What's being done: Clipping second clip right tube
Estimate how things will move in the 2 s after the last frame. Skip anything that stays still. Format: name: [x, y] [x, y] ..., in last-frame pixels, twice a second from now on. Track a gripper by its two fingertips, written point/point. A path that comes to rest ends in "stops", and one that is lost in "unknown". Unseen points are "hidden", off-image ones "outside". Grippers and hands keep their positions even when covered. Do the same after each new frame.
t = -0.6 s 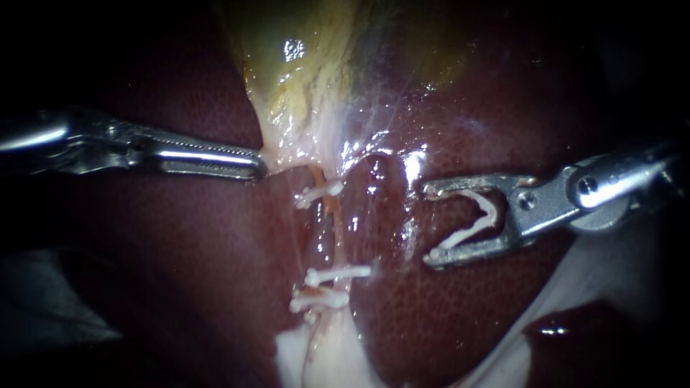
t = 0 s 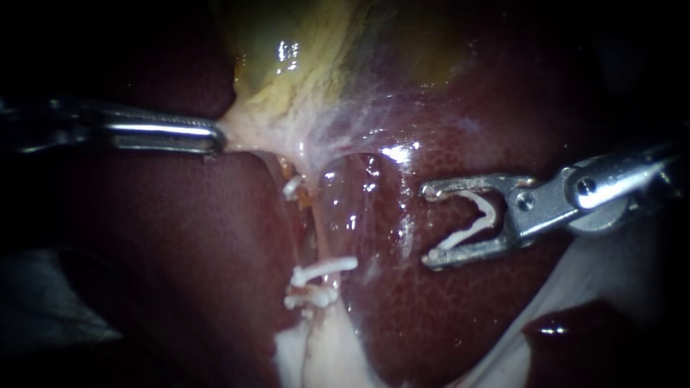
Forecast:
white surgical clip: [471, 220] [414, 230] [368, 242] [328, 255] [318, 272]
right gripper: [422, 190]/[423, 260] [371, 204]/[370, 270] [328, 221]/[327, 278] [291, 239]/[289, 285] [271, 258]/[278, 307]

